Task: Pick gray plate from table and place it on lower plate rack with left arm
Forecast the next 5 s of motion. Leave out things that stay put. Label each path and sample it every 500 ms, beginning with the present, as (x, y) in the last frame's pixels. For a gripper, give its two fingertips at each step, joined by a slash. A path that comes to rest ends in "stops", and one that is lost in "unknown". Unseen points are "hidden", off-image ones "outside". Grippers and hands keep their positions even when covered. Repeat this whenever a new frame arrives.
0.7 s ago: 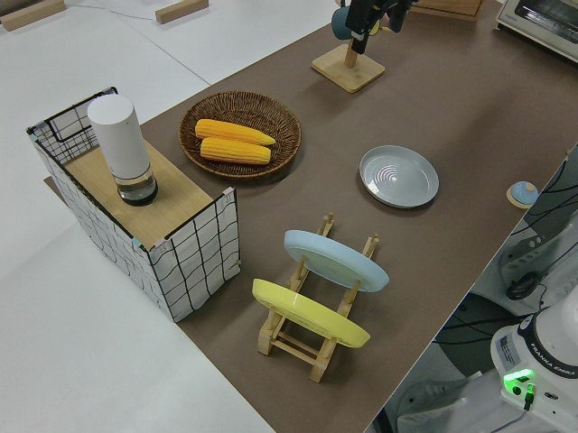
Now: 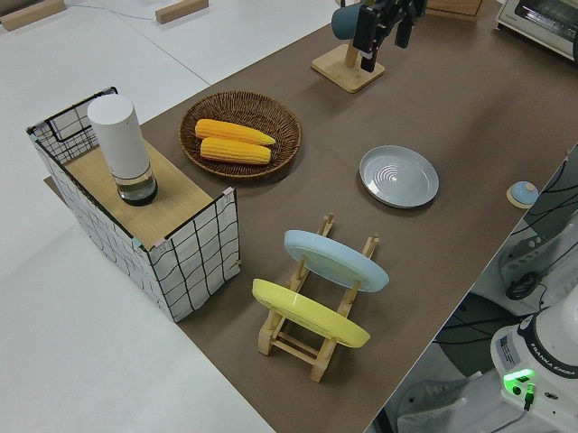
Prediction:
gray plate: (399, 176) (399, 176) (399, 176) (399, 176) (399, 176) (398, 175) (397, 175) (397, 166) (398, 145) (399, 125) (400, 117)
black robot gripper: (367, 69)/(401, 46) (368, 101)/(398, 77) (361, 141)/(389, 118) (358, 176)/(383, 153) (361, 194)/(385, 172) (364, 195)/(380, 179) (368, 195)/(376, 187) (370, 185)/(375, 179) (373, 162)/(377, 156) (375, 139)/(379, 132) (377, 126)/(381, 120)

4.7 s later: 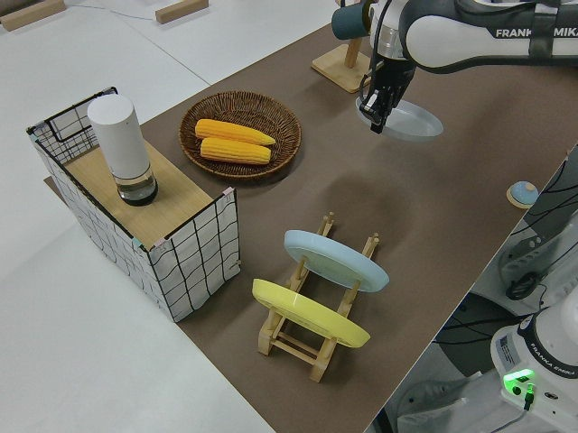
gray plate: (399, 118) (400, 117) (400, 116) (400, 116) (385, 138) (370, 160) (362, 184) (355, 209) (356, 219) stops
black robot gripper: (376, 131)/(380, 124) (377, 123)/(381, 117) (379, 115)/(383, 110) (380, 109)/(383, 104) (371, 120)/(375, 116) (363, 132)/(366, 130) (357, 160)/(360, 158) (351, 188)/(354, 187) (347, 185)/(352, 196) (353, 161)/(363, 170) (360, 134)/(377, 138)

